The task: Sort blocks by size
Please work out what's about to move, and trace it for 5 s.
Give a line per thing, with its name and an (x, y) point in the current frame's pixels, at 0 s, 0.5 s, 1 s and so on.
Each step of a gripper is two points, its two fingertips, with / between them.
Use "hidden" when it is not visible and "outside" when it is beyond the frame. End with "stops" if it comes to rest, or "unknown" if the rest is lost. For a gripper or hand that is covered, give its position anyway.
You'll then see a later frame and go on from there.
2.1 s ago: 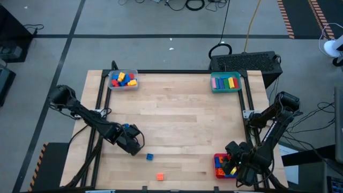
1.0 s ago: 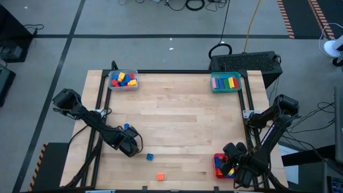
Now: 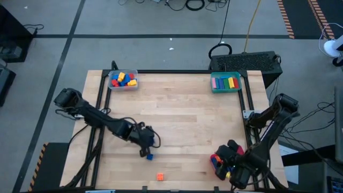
small blue block: (153, 141) (162, 147) (163, 152) (165, 155) (181, 156) (198, 157) (214, 159) hidden hidden hidden hidden
robot's left gripper: (152, 139)/(153, 144) (163, 147)/(162, 151) (166, 152)/(164, 157) (166, 153)/(165, 158) (168, 150)/(165, 158) (153, 126)/(155, 137) (137, 119)/(142, 128) (132, 117)/(138, 125) (126, 122)/(134, 128) (122, 123)/(131, 128) (125, 125)/(131, 128)
robot's right gripper: (211, 161)/(215, 153) (181, 160)/(180, 152) (168, 157)/(165, 151) (164, 157)/(161, 152) (164, 156)/(162, 153) (189, 158)/(189, 155) (219, 159)/(220, 156) (221, 158)/(224, 152) (217, 156)/(220, 150) (214, 156)/(217, 150) (213, 157)/(216, 151)

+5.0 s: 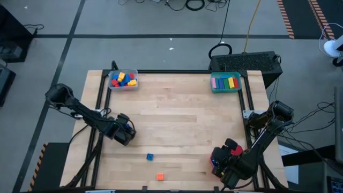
small blue block: (128, 127) (139, 130) hidden (222, 122) stops
small blue block: (150, 157) (150, 157) (150, 157) (150, 157) (150, 157) (150, 156) (154, 156) (162, 153) (166, 150) (174, 154) (194, 158)
robot's left gripper: (125, 125)/(131, 128) (140, 129)/(143, 133) (158, 136)/(158, 136) (151, 141)/(151, 145) (150, 149)/(148, 160) (151, 152)/(149, 162) (153, 154)/(152, 159) (163, 150)/(162, 155) (167, 151)/(166, 155) (168, 150)/(166, 157) (167, 147)/(165, 156)
robot's right gripper: (213, 157)/(216, 151) (201, 156)/(204, 149) (178, 147)/(178, 140) (180, 149)/(181, 142) (178, 150)/(180, 143) (178, 150)/(180, 143) (174, 154)/(176, 146) (167, 154)/(166, 149) (165, 152)/(164, 147) (166, 152)/(166, 150) (200, 163)/(201, 159)

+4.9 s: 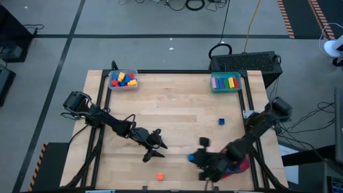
small blue block: (221, 122) (221, 122) (221, 122) hidden hidden hidden hidden hidden (220, 149) (223, 156) (222, 156)
small blue block: (191, 158) (206, 159) (214, 159) stops
robot's left gripper: (168, 149)/(165, 157) (166, 144)/(165, 153) (167, 143)/(165, 152) (166, 143)/(165, 151) (167, 142)/(165, 151) (166, 142)/(165, 151) (165, 143)/(164, 151) (165, 143)/(164, 151) (165, 144)/(163, 152) (163, 149)/(161, 157) (160, 162)/(156, 171)
robot's right gripper: (189, 159)/(189, 156) (227, 166)/(228, 162) (227, 141)/(233, 134) (225, 130)/(228, 122) (221, 125)/(223, 117) (222, 124)/(224, 116) (221, 125)/(222, 120) (215, 131)/(216, 127) (222, 153)/(223, 150) (227, 159)/(230, 154) (210, 155)/(212, 149)

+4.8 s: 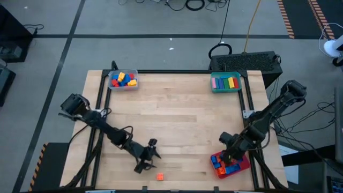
small orange block: (160, 176) (160, 176) (160, 176) (160, 178) (160, 174) (160, 173) (169, 169) (178, 165) (180, 162) (181, 160) (188, 154)
robot's left gripper: (161, 159)/(157, 168) (159, 165)/(156, 175) (161, 167)/(159, 177) (162, 174)/(161, 184) (160, 170)/(160, 179) (161, 171)/(161, 177) (171, 165)/(170, 171) (179, 163)/(178, 169) (184, 157)/(182, 163) (184, 156)/(182, 161) (183, 157)/(179, 166)
robot's right gripper: (221, 158)/(225, 153) (201, 143)/(203, 136) (191, 150)/(193, 143) (189, 152)/(192, 144) (187, 155)/(190, 148) (181, 162)/(182, 154) (177, 165)/(177, 157) (182, 166)/(181, 158) (181, 164)/(181, 156) (181, 159)/(181, 154) (186, 154)/(187, 151)

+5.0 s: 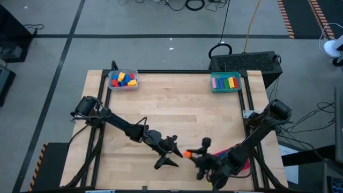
small orange block: (188, 154) hidden (220, 158) (220, 158) hidden (220, 157) stops
robot's left gripper: (183, 157)/(179, 166) (180, 152)/(177, 162) (179, 153)/(176, 163) (170, 139)/(170, 150) (154, 133)/(154, 142) (146, 119)/(146, 120) (144, 110)/(144, 110) (145, 107)/(145, 107) (145, 101)/(145, 101) (140, 104)/(140, 104) (136, 107)/(136, 108)
robot's right gripper: (186, 154)/(187, 151) (222, 161)/(223, 158) (223, 156)/(227, 151) (207, 159)/(210, 154) (191, 144)/(193, 139) (174, 126)/(174, 126) (179, 113)/(179, 113) (194, 105)/(194, 105) (202, 103)/(202, 103) (211, 103)/(211, 103) (217, 104)/(217, 104)

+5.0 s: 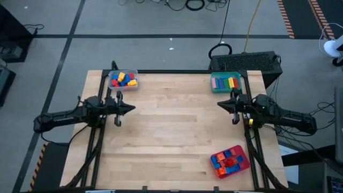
robot's right gripper: (217, 104)/(217, 104) (216, 105)/(216, 105) (216, 108)/(216, 108) (217, 109)/(217, 109) (216, 111)/(216, 111) (215, 104)/(215, 104) (216, 102)/(216, 102) stops

